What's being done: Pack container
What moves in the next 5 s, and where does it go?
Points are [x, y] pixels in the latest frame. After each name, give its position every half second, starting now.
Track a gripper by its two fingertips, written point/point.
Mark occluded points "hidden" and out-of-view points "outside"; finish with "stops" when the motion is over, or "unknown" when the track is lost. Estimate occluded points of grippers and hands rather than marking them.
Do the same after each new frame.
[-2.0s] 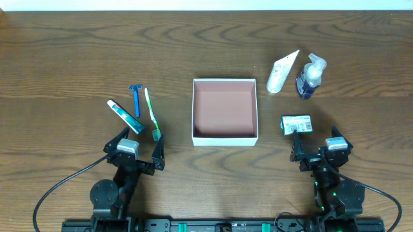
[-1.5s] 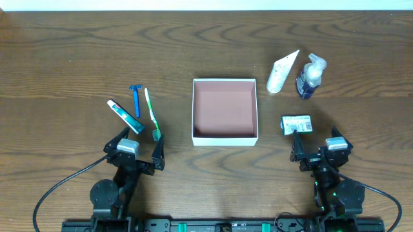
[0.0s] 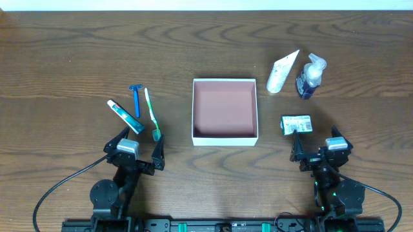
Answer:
robot's right gripper: [296, 131]/[332, 128] [296, 131]/[332, 128] [296, 131]/[332, 128] [300, 128]/[337, 126] [294, 125]/[328, 122] [272, 58]/[300, 51] [251, 26]/[275, 9] [274, 23]/[305, 31] [296, 38]/[328, 58] [280, 32]/[310, 51] [265, 38]/[286, 55]

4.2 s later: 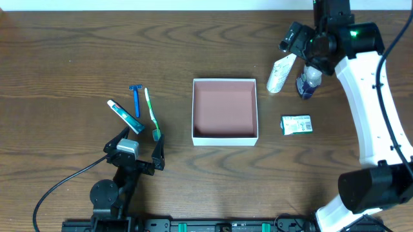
white lotion tube: [281, 72] [281, 72] [281, 72] [281, 72] [281, 72] [282, 71] [282, 65] [277, 49] [247, 45] [217, 53] [203, 71]
robot's left gripper: [130, 127]/[162, 135] [130, 127]/[162, 135] [130, 127]/[162, 135] [130, 127]/[162, 135] [130, 127]/[162, 135] [130, 127]/[162, 135] [130, 127]/[162, 135] [130, 127]/[162, 135] [130, 127]/[162, 135] [130, 127]/[162, 135] [121, 128]/[154, 132]
robot's right gripper: [287, 42]/[317, 60] [271, 34]/[298, 52] [264, 43]/[285, 62] [271, 48]/[291, 69] [276, 50]/[290, 65] [285, 58]/[286, 58] [288, 58]/[288, 58] [290, 31]/[290, 31] [254, 37]/[254, 37] [226, 44]/[226, 44] [205, 59]/[205, 59]

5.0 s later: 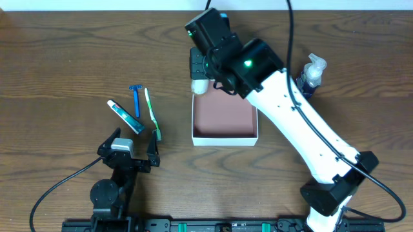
robot's right gripper: [205, 59]/[205, 59] [209, 63]/[209, 63] [213, 66]/[213, 66] [213, 61]/[213, 61] [211, 63]/[211, 63] [203, 63]/[204, 63] [189, 60]/[214, 62] [234, 32]/[270, 38] [289, 27]/[328, 40] [287, 46]/[325, 60] [288, 49]/[326, 61]

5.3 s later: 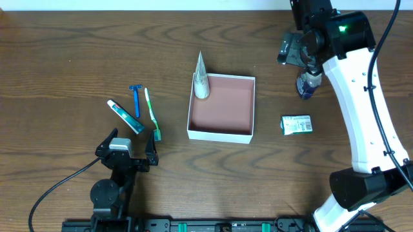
clear pump bottle with blue liquid: [311, 77] [311, 77] [311, 77] [311, 77] [311, 77] [313, 77] [286, 75] [240, 71] [231, 76] [222, 81] [215, 84]
robot's right gripper: [293, 54]/[331, 64] [331, 50]/[364, 65] [322, 45]/[356, 45] [306, 57]/[332, 54] [311, 63]/[321, 62] [315, 63]/[322, 62] [302, 45]/[310, 44] [232, 51]/[239, 48] [208, 63]/[214, 59] [201, 66]/[213, 59] [201, 65]/[218, 55]

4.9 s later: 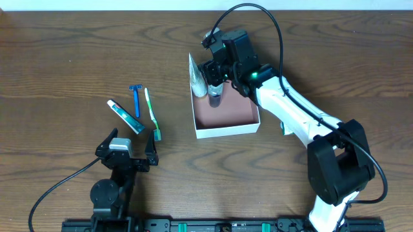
robot's right gripper: [200, 66]/[216, 57] [226, 48]/[249, 39] [262, 64]/[295, 61] [292, 82]/[324, 92] [290, 97]/[320, 108] [284, 114]/[315, 123] [286, 123]/[316, 125] [280, 119]/[309, 119] [283, 123]/[312, 124] stops

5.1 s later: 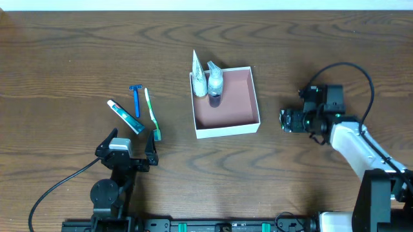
green and white soap box: [295, 120] [281, 91] [252, 79] [237, 86] [236, 99] stops
robot's left gripper: [118, 129]/[151, 131] [118, 129]/[151, 131] [118, 129]/[151, 131] [118, 129]/[151, 131] [118, 129]/[151, 131] [118, 129]/[151, 131] [118, 128]/[151, 131] [116, 128]/[150, 130] [121, 123]/[155, 127] [136, 88]/[168, 95] [116, 94]/[146, 84]
robot's right gripper: [285, 118]/[309, 119] [275, 85]/[299, 83] [244, 80]/[268, 74] [227, 81]/[249, 78] [224, 77]/[249, 73] [245, 73]/[276, 71] [315, 66]/[350, 81] [316, 70]/[351, 85] stops

